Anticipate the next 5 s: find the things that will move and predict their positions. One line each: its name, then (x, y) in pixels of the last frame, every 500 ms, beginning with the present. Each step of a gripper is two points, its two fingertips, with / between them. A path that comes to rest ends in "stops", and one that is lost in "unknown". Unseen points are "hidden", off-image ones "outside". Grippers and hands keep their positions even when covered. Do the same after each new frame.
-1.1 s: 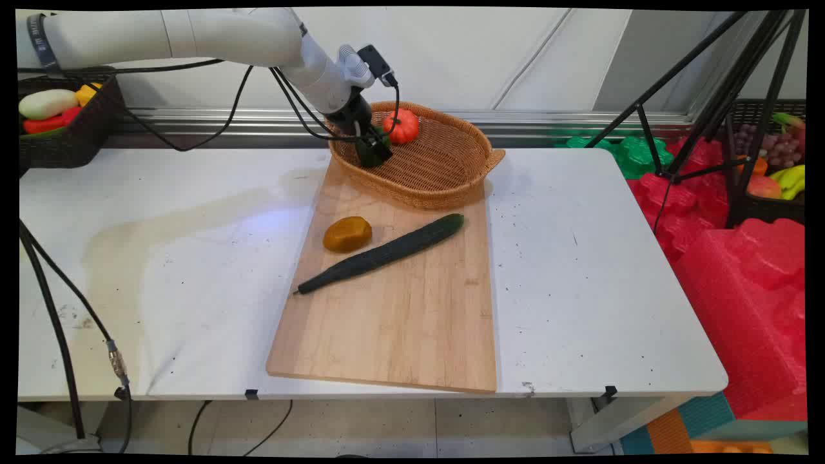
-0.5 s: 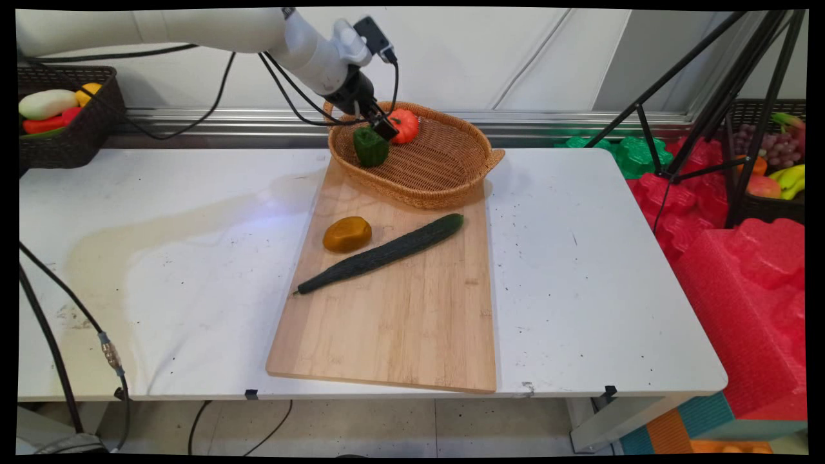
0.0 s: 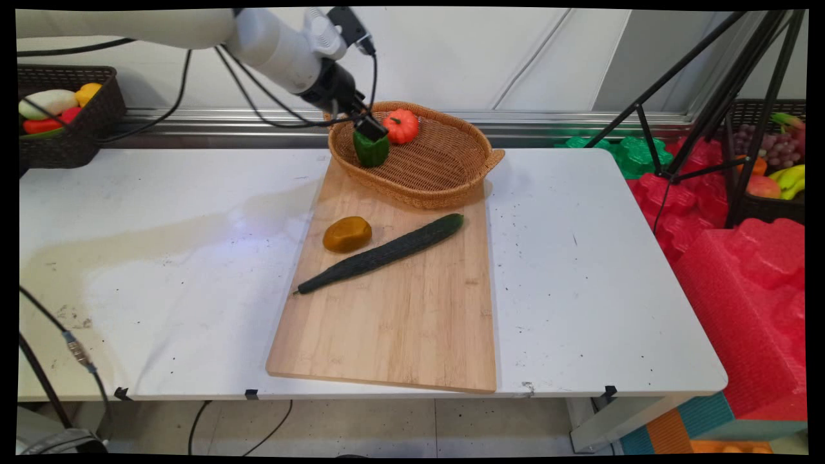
yellow-brown potato: (347, 233) (347, 233) (347, 233) (347, 233) (347, 233) (347, 233) (349, 226) (365, 205) (394, 174) (422, 143) (443, 149)
black robot gripper: (380, 137)/(375, 120) (350, 172)/(353, 160) (327, 209)/(338, 199) (330, 237)/(338, 225) (343, 252)/(347, 235) (349, 251)/(349, 231) (353, 241)/(351, 222) (369, 218)/(366, 199) (399, 186)/(394, 168) (429, 154)/(421, 137) (451, 158)/(441, 141)

